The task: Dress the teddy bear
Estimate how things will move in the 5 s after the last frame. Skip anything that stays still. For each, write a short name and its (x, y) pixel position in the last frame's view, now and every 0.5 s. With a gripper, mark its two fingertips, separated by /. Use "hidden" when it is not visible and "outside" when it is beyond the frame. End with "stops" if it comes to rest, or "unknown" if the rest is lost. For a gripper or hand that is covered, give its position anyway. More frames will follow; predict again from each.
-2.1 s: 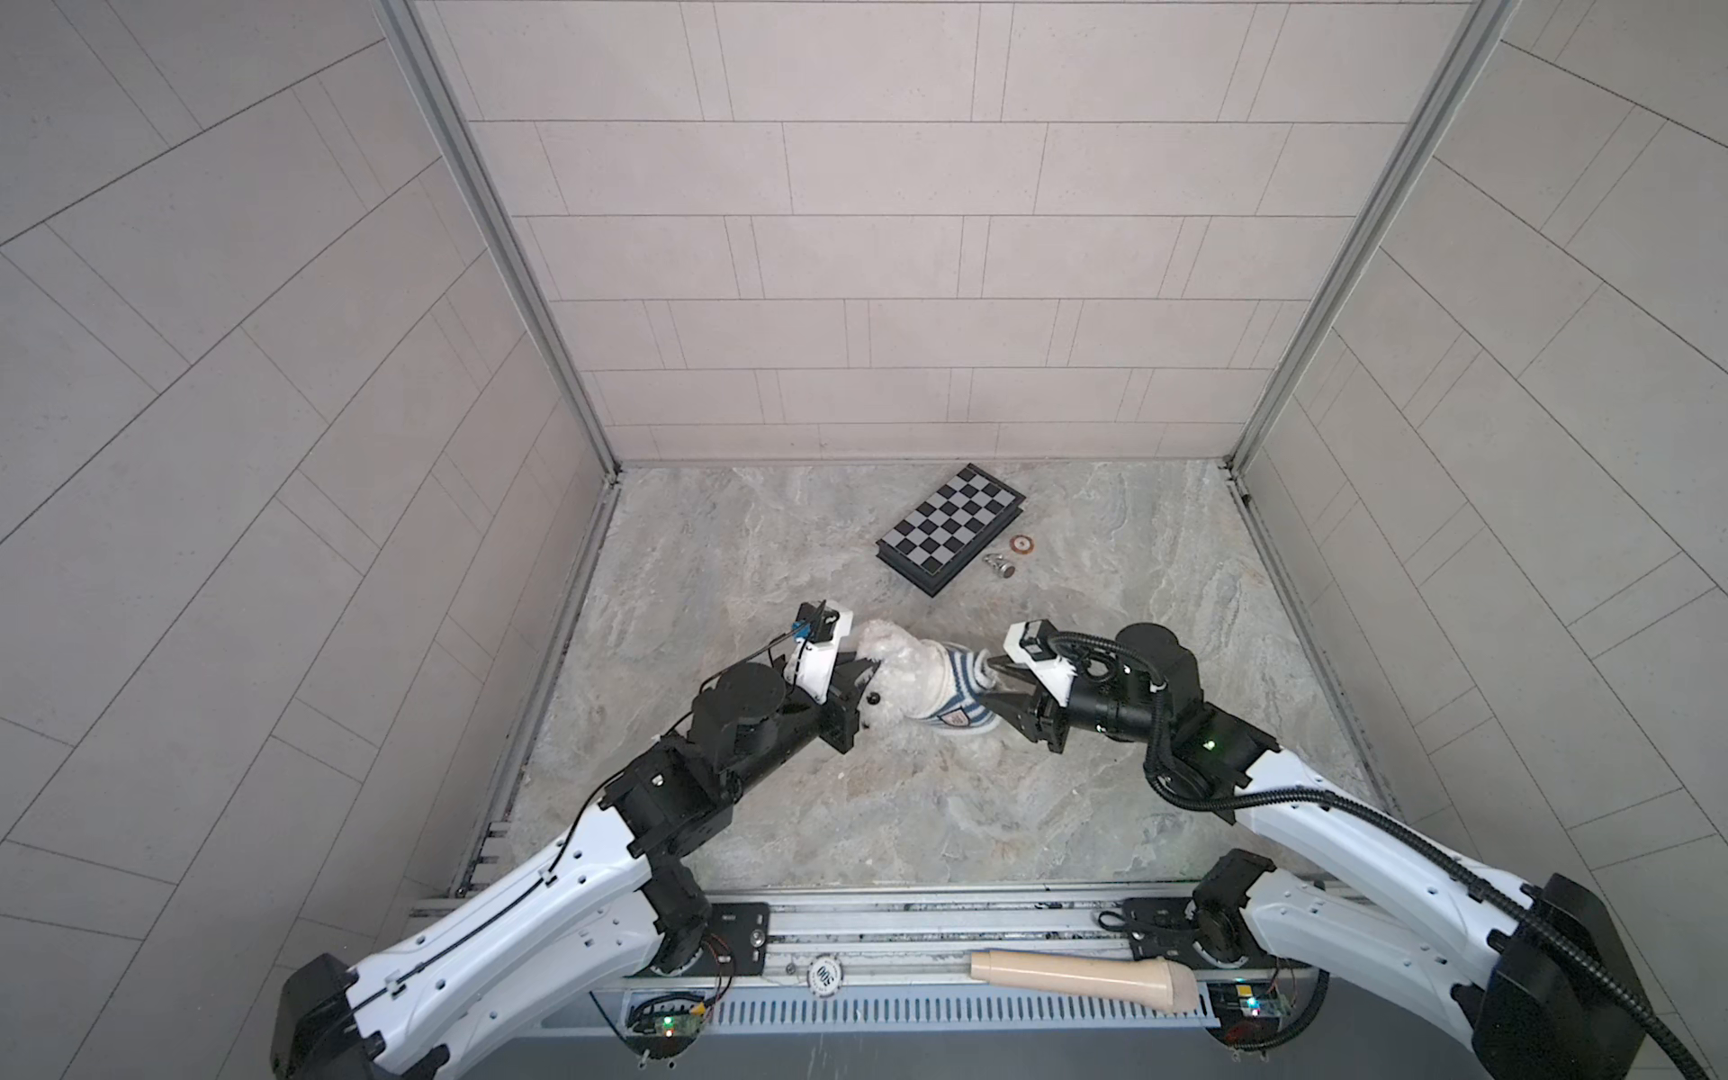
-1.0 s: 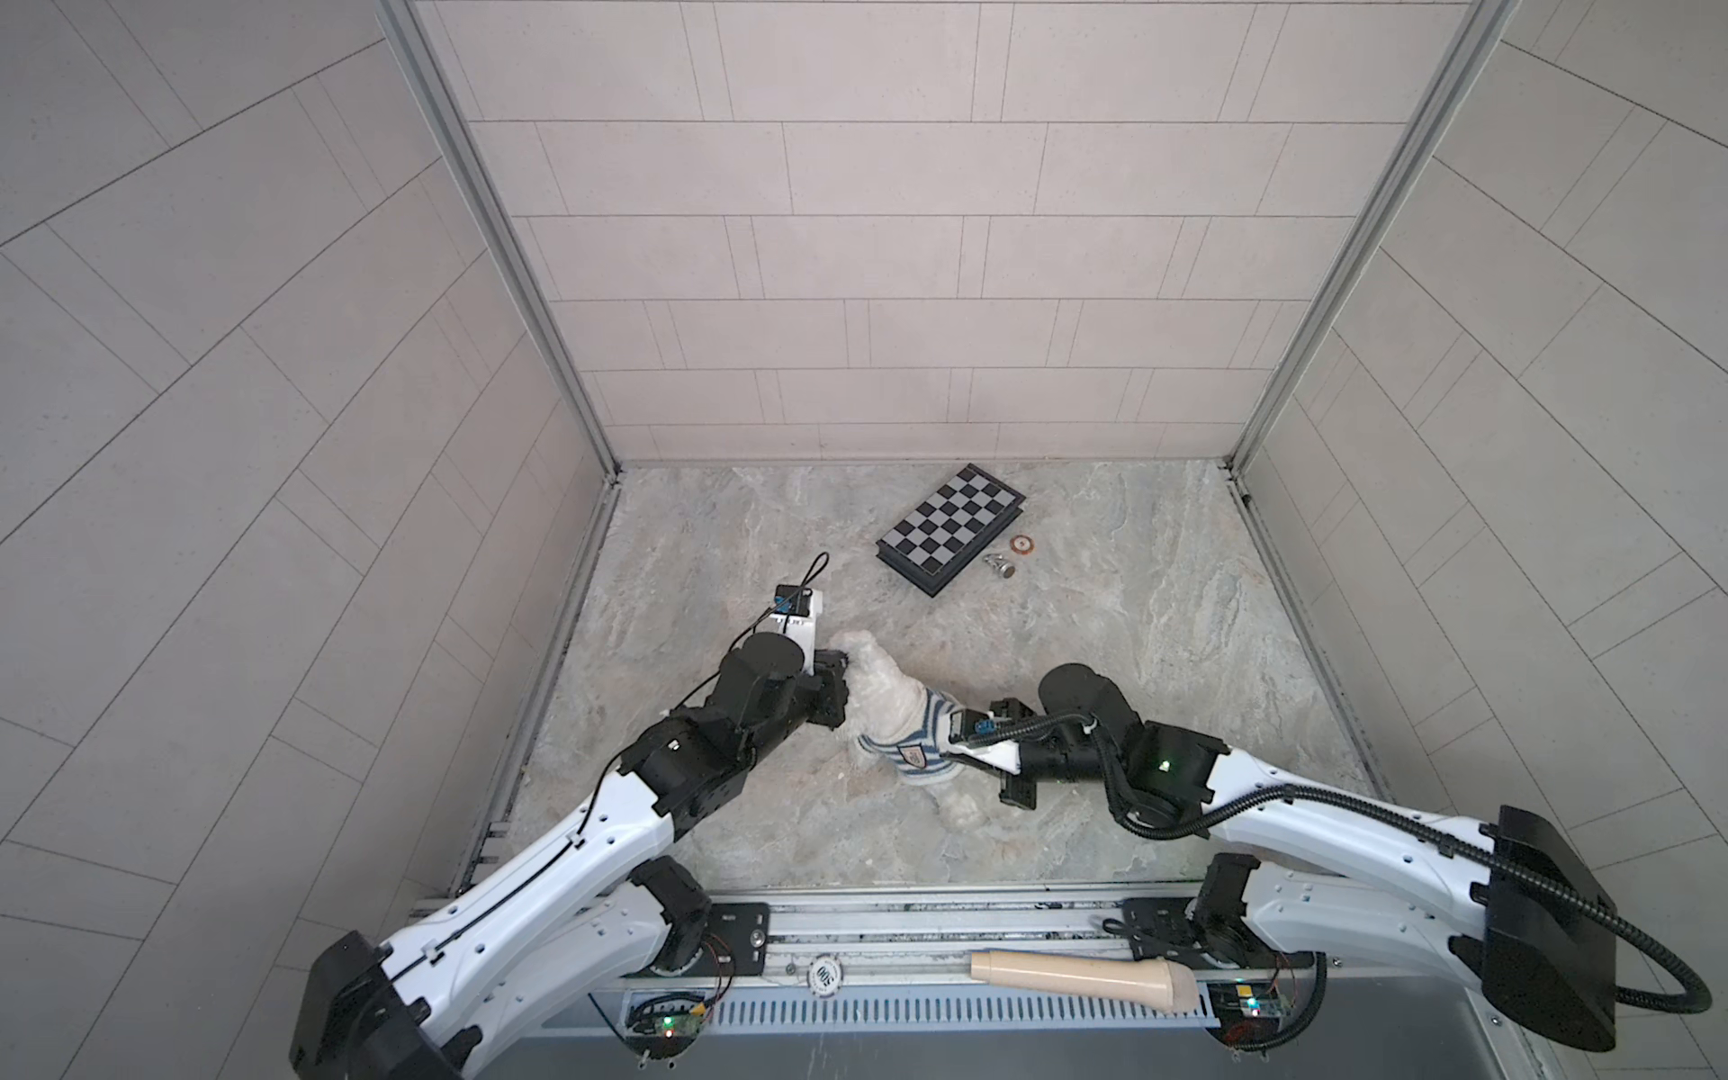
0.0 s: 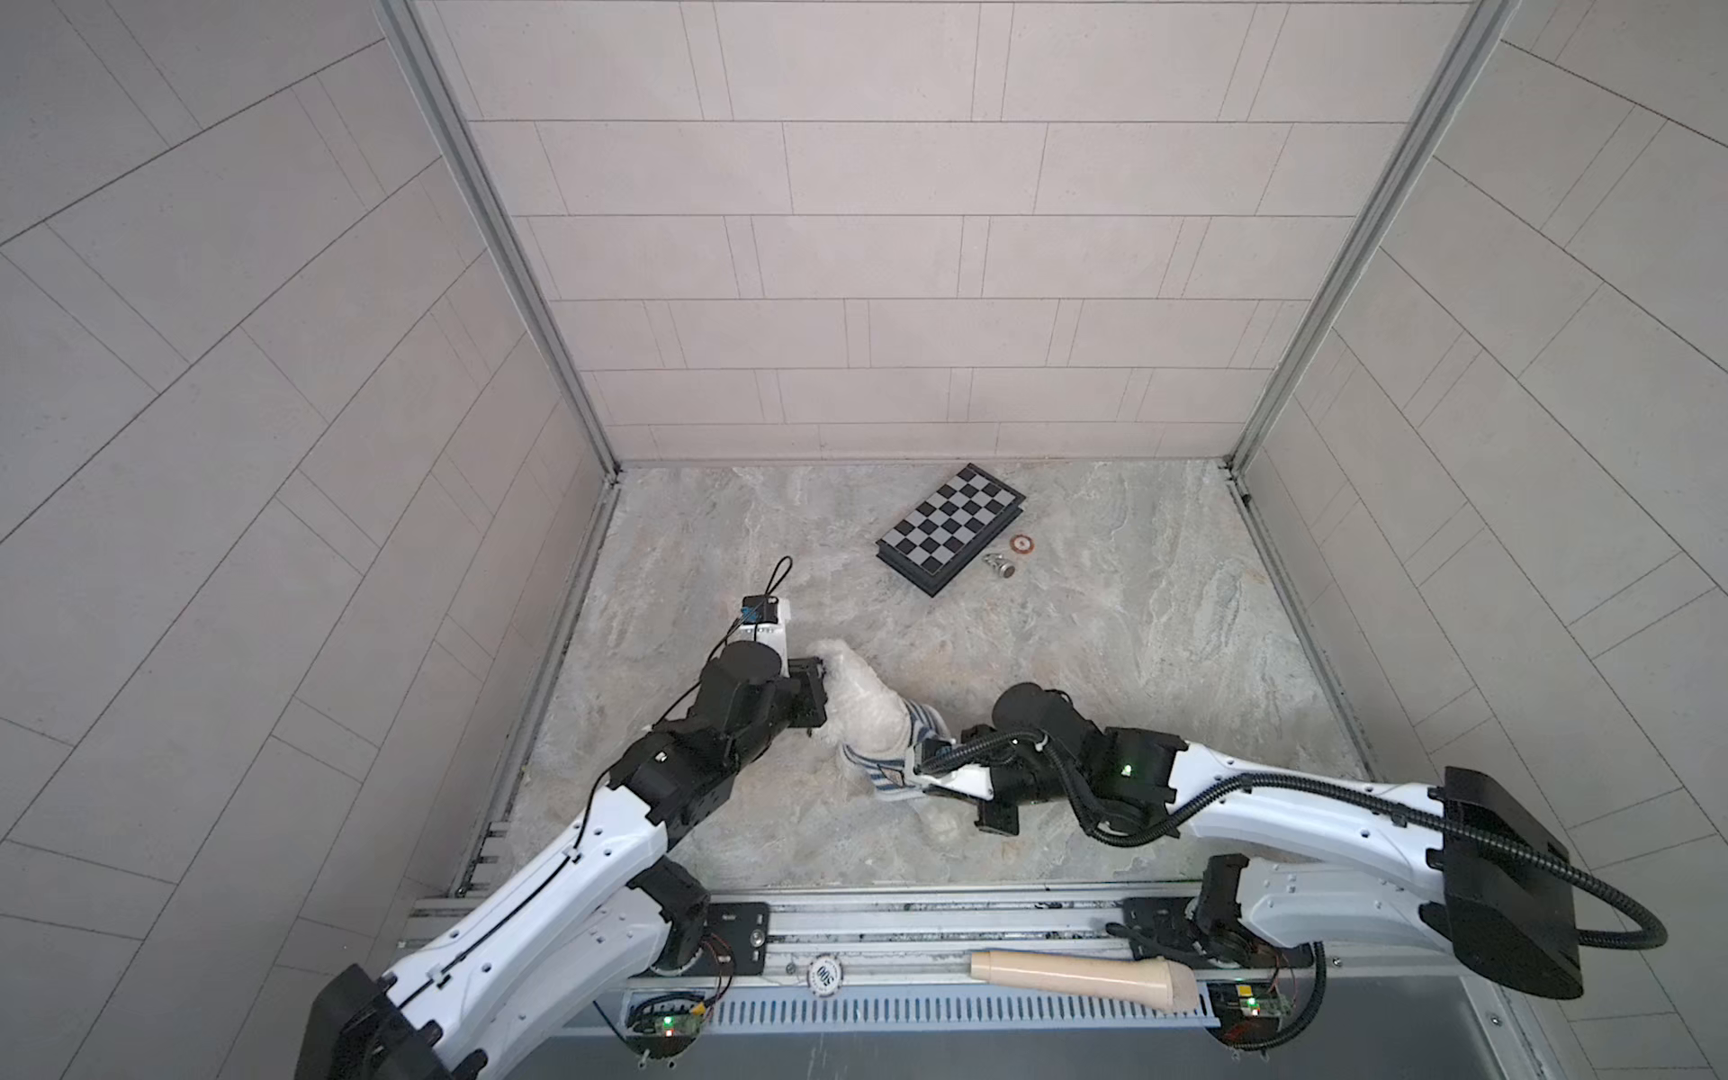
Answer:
right gripper: (923, 767)/(915, 786) (929, 740)/(923, 753) (959, 726)/(950, 744) (959, 703)/(950, 727) (956, 688)/(948, 715) (942, 698)/(934, 725) (930, 704)/(922, 731) (923, 706)/(915, 733) (921, 707)/(913, 734) (932, 703)/(924, 725) (928, 699)/(920, 720)

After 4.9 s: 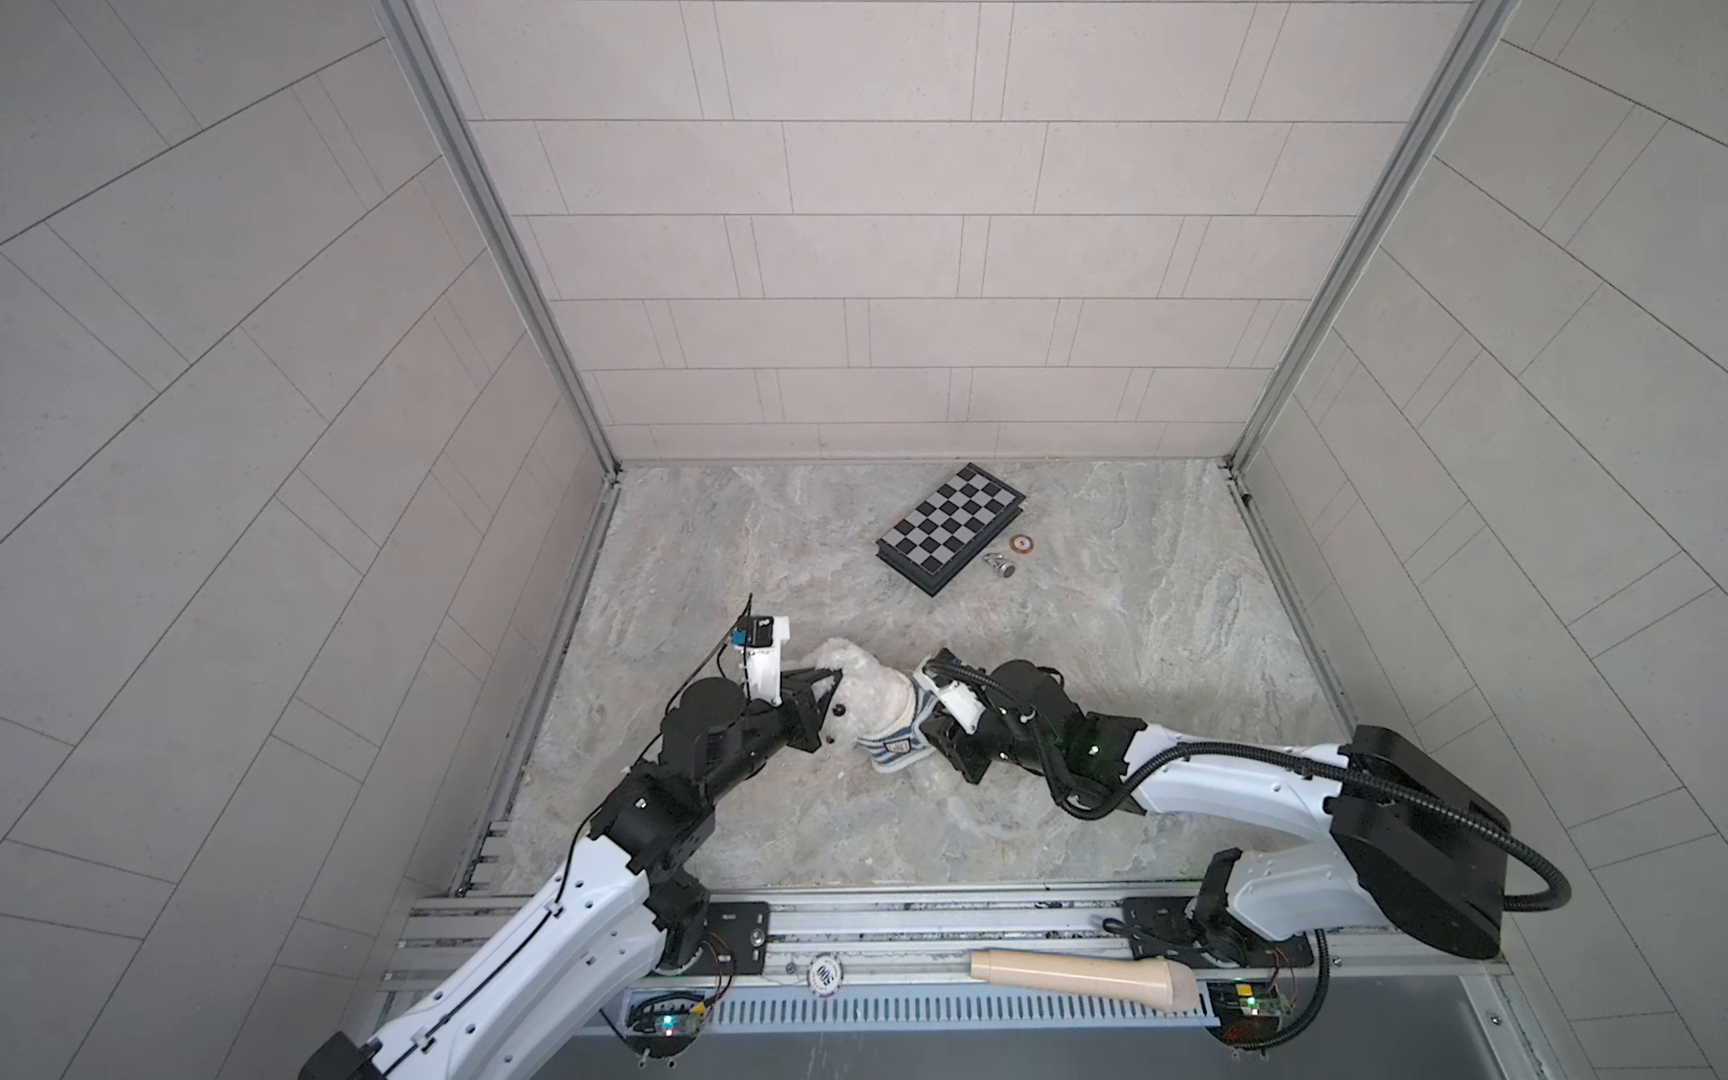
white teddy bear: (899, 715) (894, 707) (912, 698) (917, 692) (937, 665) (940, 656) (940, 656) (940, 656) (931, 654) (929, 664) (938, 678)
blue and white striped sweater: (907, 726) (902, 715) (924, 709) (931, 705) (944, 679) (942, 667) (942, 667) (942, 667) (937, 665) (937, 672) (944, 681)
left gripper: (842, 670)/(834, 683) (845, 664)/(837, 678) (850, 651)/(842, 666) (870, 648)/(860, 677) (834, 644)/(879, 665) (894, 691)/(921, 705) (915, 686)/(937, 705) (923, 672)/(932, 686) (918, 679)/(925, 694) (910, 679)/(914, 696) (903, 673)/(907, 691)
right gripper: (929, 702)/(921, 724) (923, 688)/(915, 707) (944, 686)/(935, 705) (952, 688)/(944, 705) (960, 665)/(954, 681) (956, 653)/(950, 670) (953, 653)/(948, 670) (953, 653)/(948, 670) (943, 653)/(938, 670) (941, 660)/(936, 674) (951, 667)/(946, 678)

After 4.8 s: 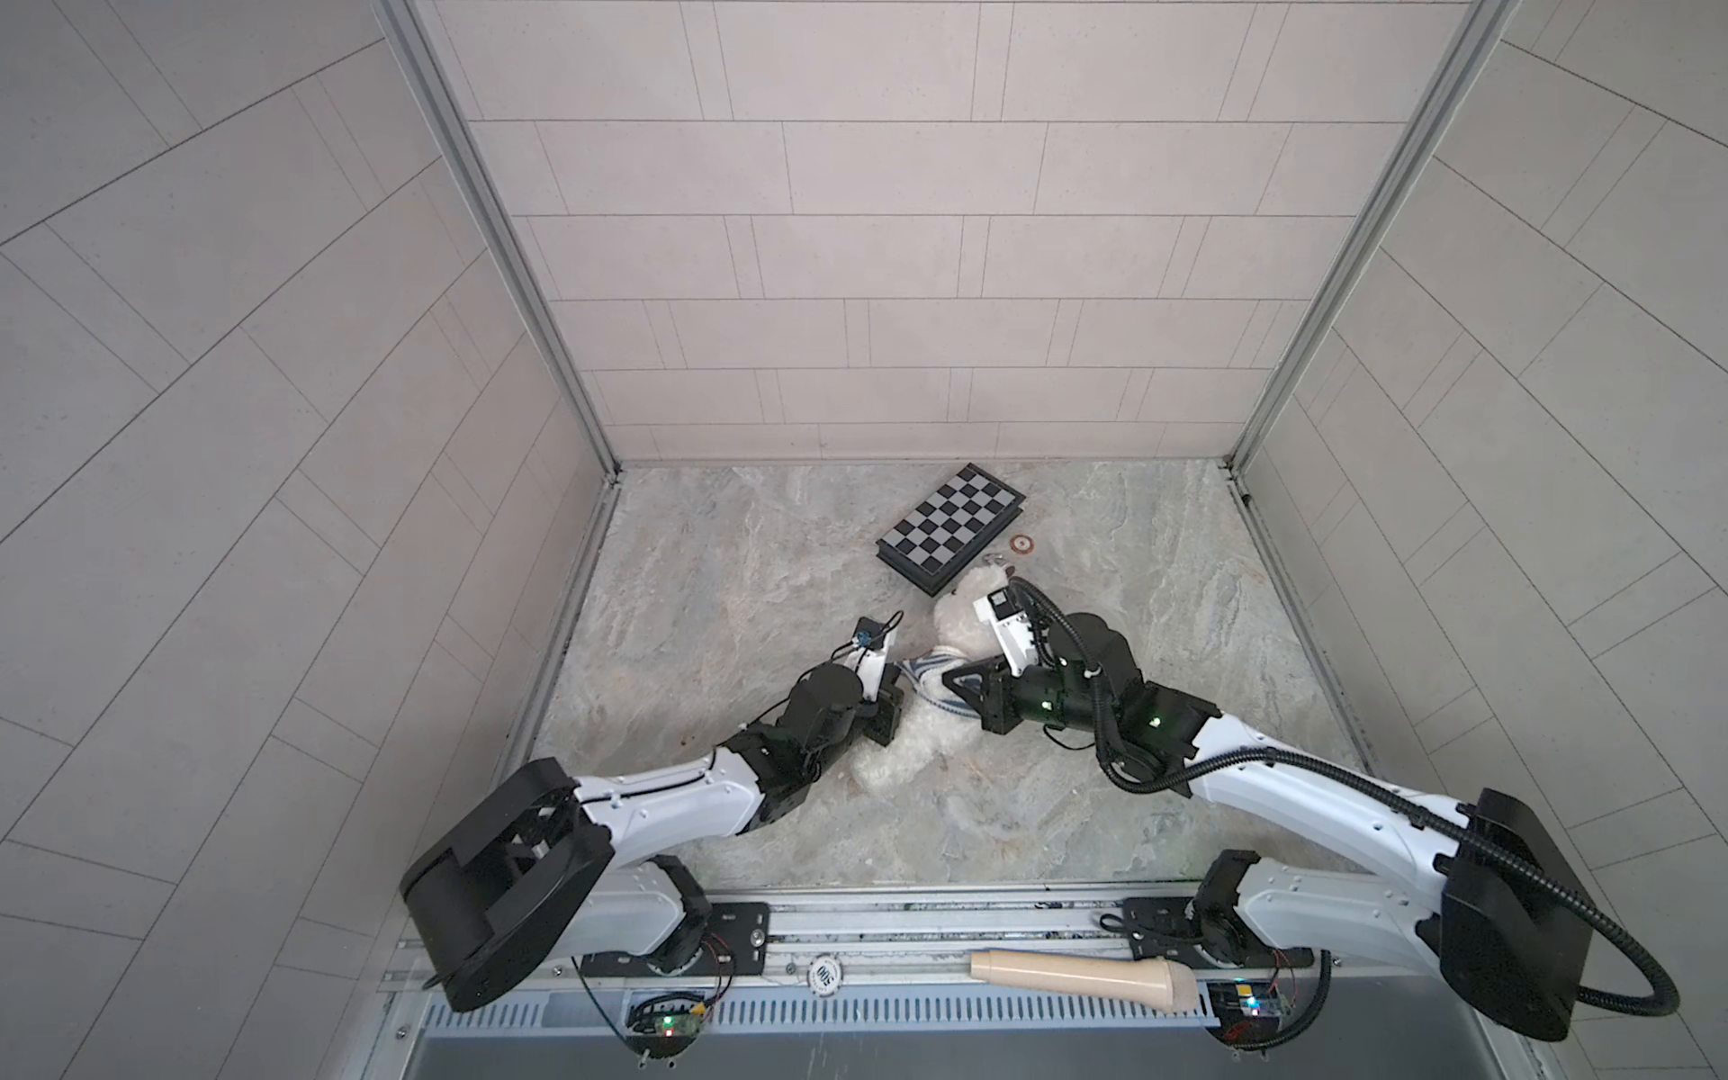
white teddy bear: (934, 680) (944, 675) (953, 670) (956, 675) (972, 686) (978, 688) (980, 690) (982, 693) (987, 699) (980, 695) (977, 686)
blue and white striped sweater: (942, 683) (948, 679) (953, 675) (959, 683) (975, 691) (980, 689) (980, 688) (982, 691) (990, 702) (988, 700) (985, 688)
left gripper: (902, 672)/(904, 691) (906, 675)/(910, 691) (910, 678)/(915, 691) (918, 694)/(923, 707) (937, 697)/(945, 707) (948, 692)/(956, 703) (952, 691)/(960, 702) (953, 691)/(961, 702) (952, 690)/(960, 701) (945, 684)/(956, 700) (942, 678)/(972, 705)
right gripper: (948, 670)/(942, 680) (956, 664)/(950, 675) (964, 659)/(959, 670) (972, 675)/(967, 686) (996, 697)/(991, 707) (1001, 691)/(996, 701) (1004, 690)/(999, 701) (1011, 690)/(1005, 701) (1022, 684)/(1017, 694) (1006, 672)/(1000, 683) (999, 656)/(994, 667)

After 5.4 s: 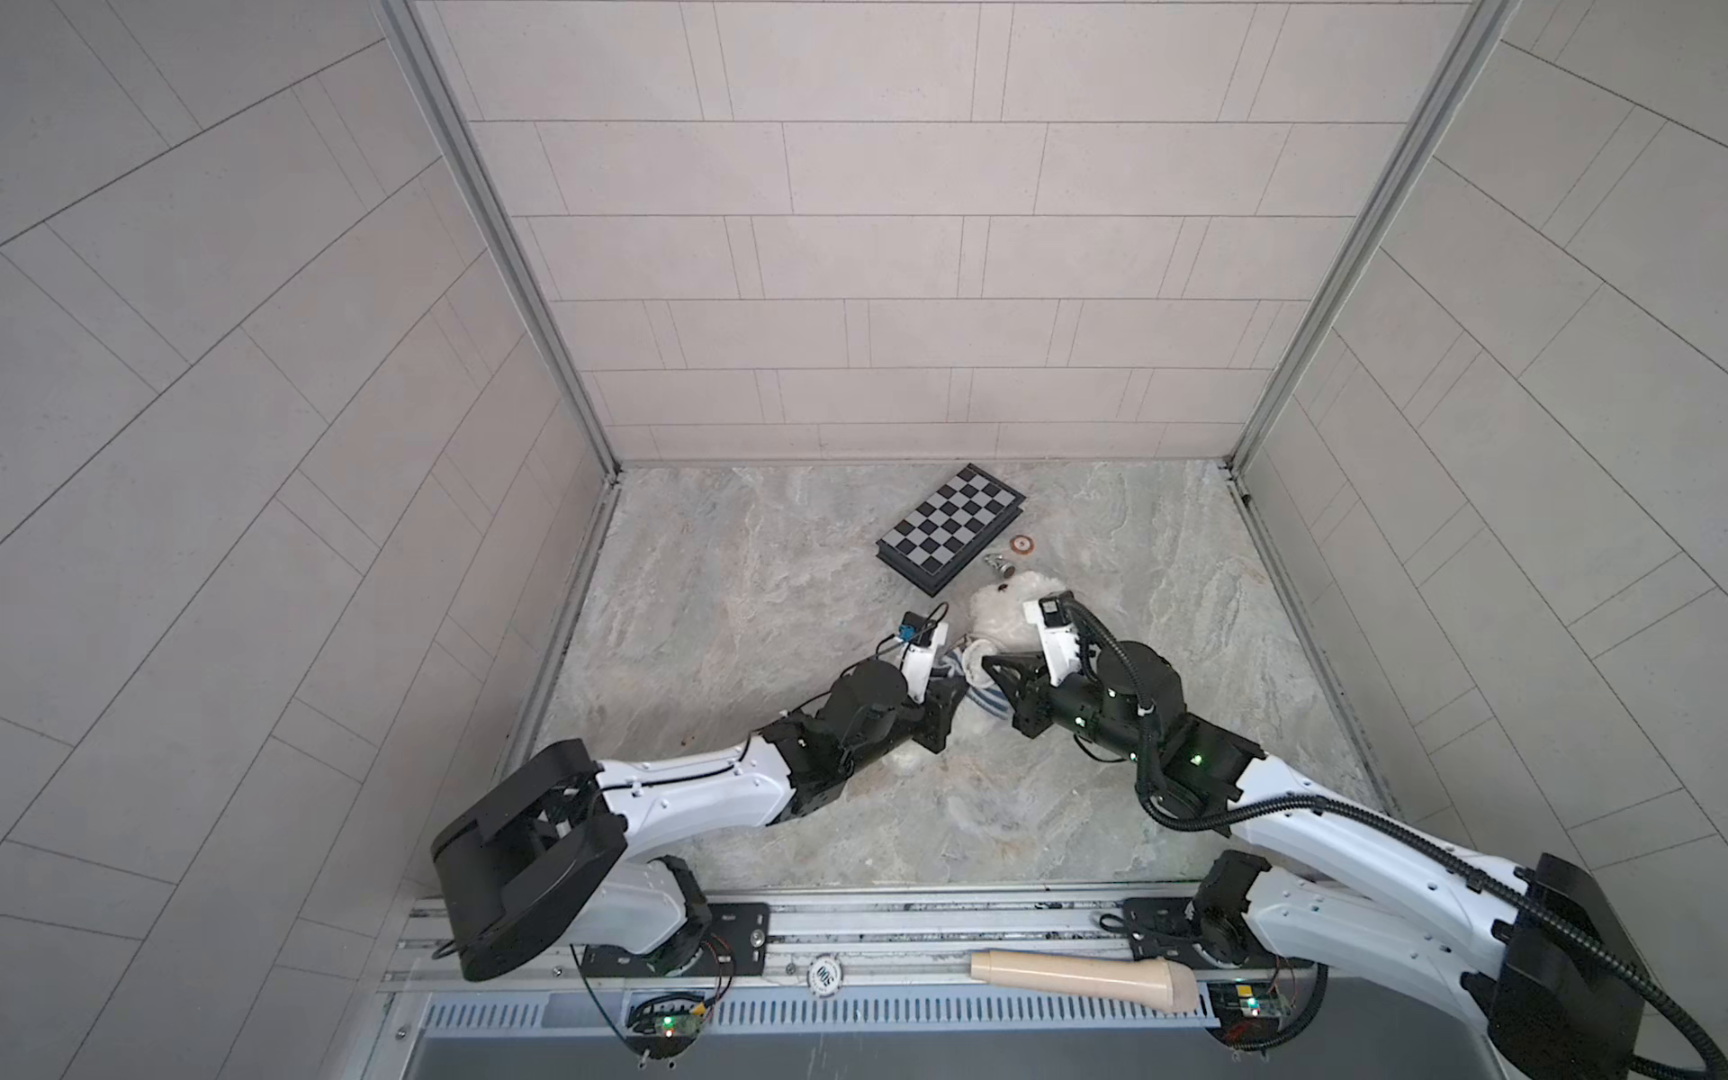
white teddy bear: (980, 670) (976, 656) (972, 664) (967, 680) (964, 678) (967, 675) (961, 677) (935, 670) (910, 667) (928, 690) (944, 702)
blue and white striped sweater: (985, 678) (966, 664) (961, 675) (967, 686) (961, 683) (966, 686) (957, 687) (933, 677) (913, 672) (935, 693) (953, 702)
left gripper: (953, 670)/(967, 683) (938, 656)/(945, 670) (932, 664)/(940, 675) (907, 688)/(932, 702) (923, 661)/(942, 680) (927, 664)/(936, 677) (918, 666)/(927, 676) (889, 667)/(905, 676) (860, 663)/(880, 670) (897, 653)/(910, 663) (930, 659)/(938, 673)
right gripper: (988, 653)/(983, 664) (975, 665)/(969, 674) (972, 675)/(967, 683) (980, 659)/(975, 670) (972, 651)/(967, 661) (961, 652)/(956, 663) (957, 653)/(953, 664) (943, 640)/(938, 651) (929, 643)/(923, 653) (967, 688)/(962, 699) (994, 711)/(988, 723)

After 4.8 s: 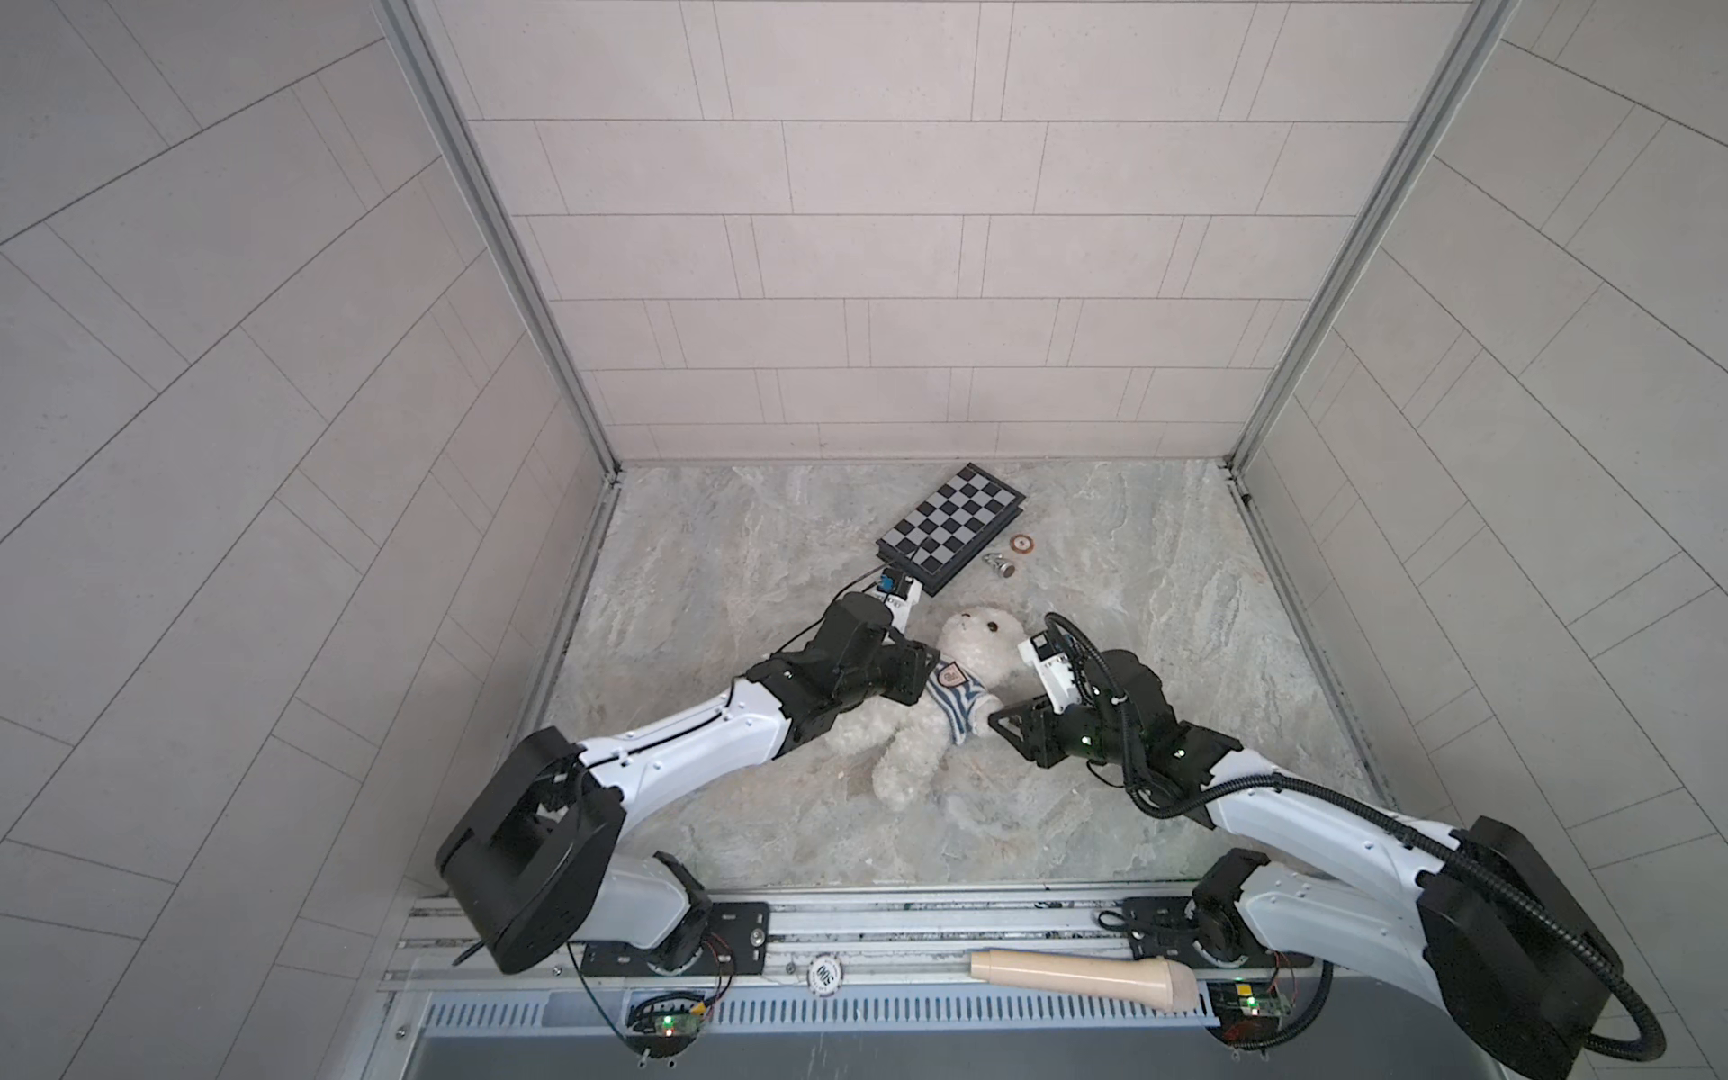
left gripper: (929, 645)/(937, 659) (931, 675)/(940, 689) (934, 705)/(942, 719) (934, 710)/(942, 723) (934, 715)/(942, 729) (933, 719)/(941, 730) (945, 704)/(952, 716) (956, 690)/(964, 703) (948, 686)/(956, 699) (922, 691)/(930, 704) (915, 702)/(945, 707)
right gripper: (994, 710)/(988, 721) (994, 713)/(987, 725) (994, 715)/(986, 729) (999, 726)/(990, 737) (1022, 724)/(1014, 735) (1028, 720)/(1020, 731) (1024, 715)/(1016, 726) (1020, 710)/(1012, 721) (1013, 707)/(1006, 716) (1005, 705)/(999, 713) (999, 679)/(994, 688)

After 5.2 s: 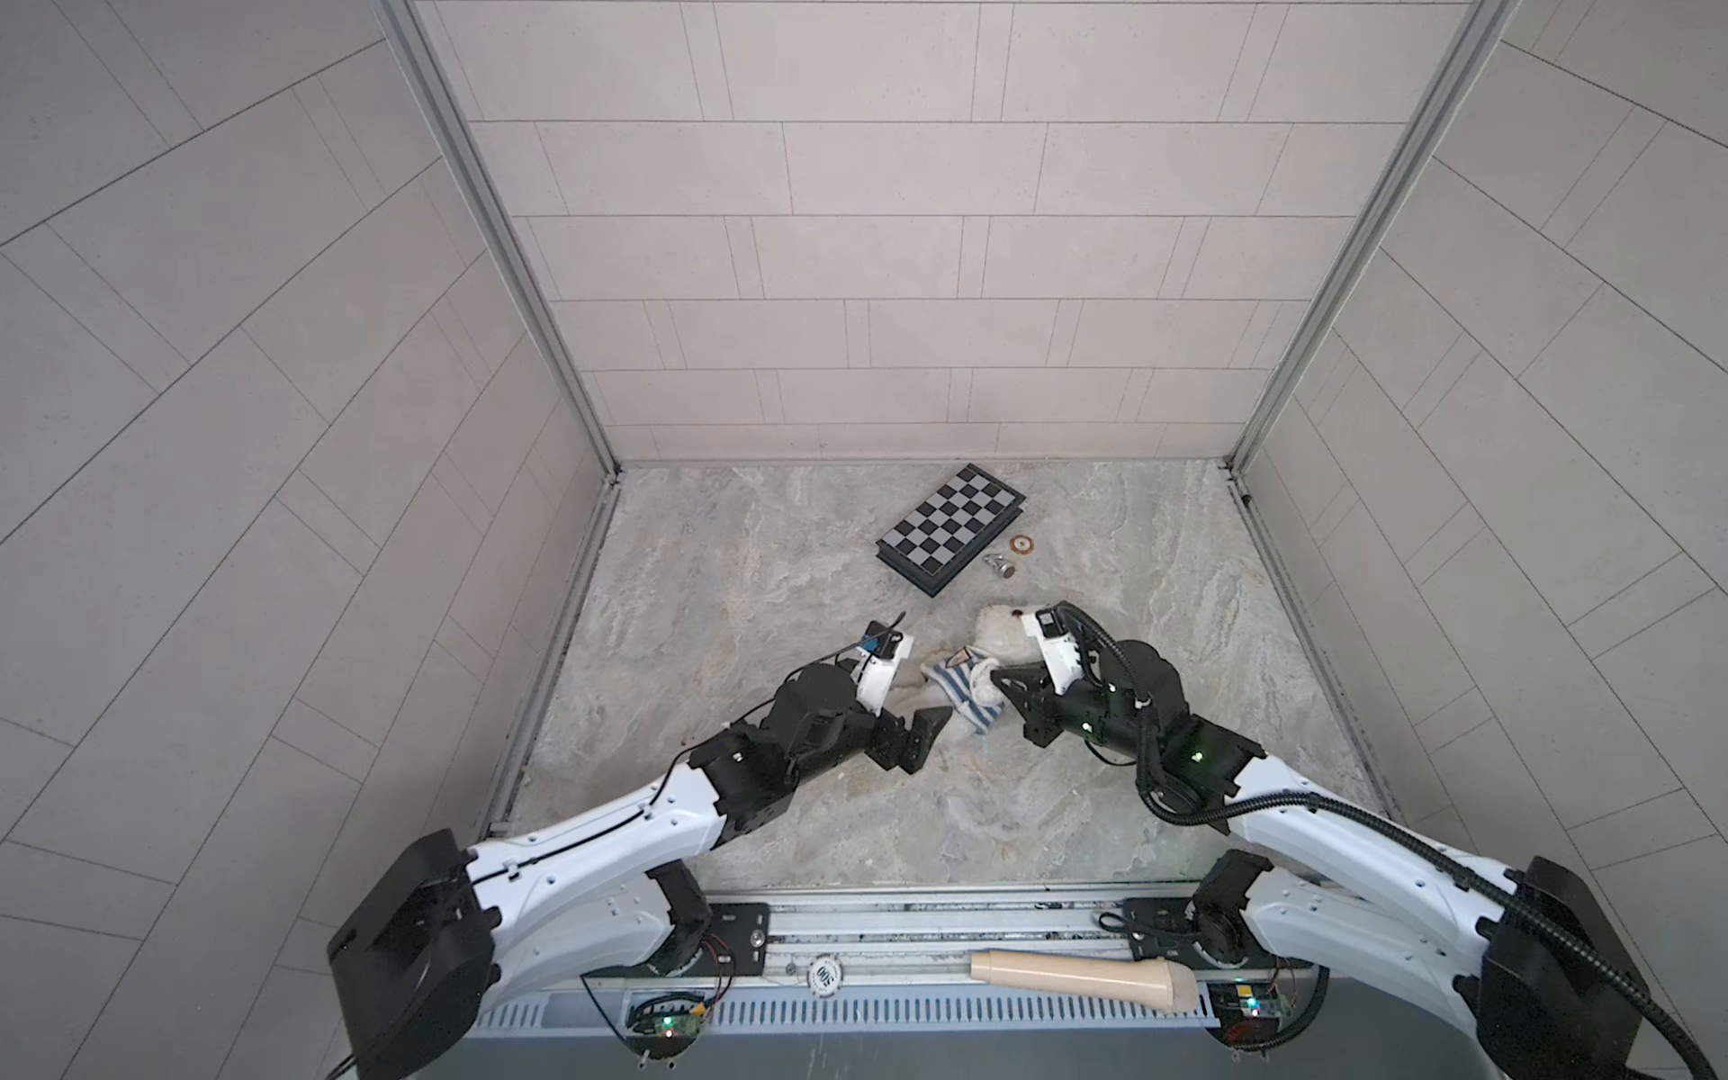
left gripper: (913, 707)/(953, 707) (945, 694)/(969, 705) (942, 672)/(953, 683) (945, 691)/(952, 702) (947, 709)/(949, 720) (940, 724)/(942, 734) stops
right gripper: (996, 667)/(991, 675) (985, 656)/(980, 664) (983, 653)/(977, 664) (1026, 652)/(1008, 679) (1064, 651)/(1033, 689) (1067, 651)/(1023, 675) (1048, 656)/(1022, 671) (1032, 661)/(1021, 667) (1037, 661)/(1026, 670) (1052, 648)/(1016, 675) (1061, 640)/(1010, 678)

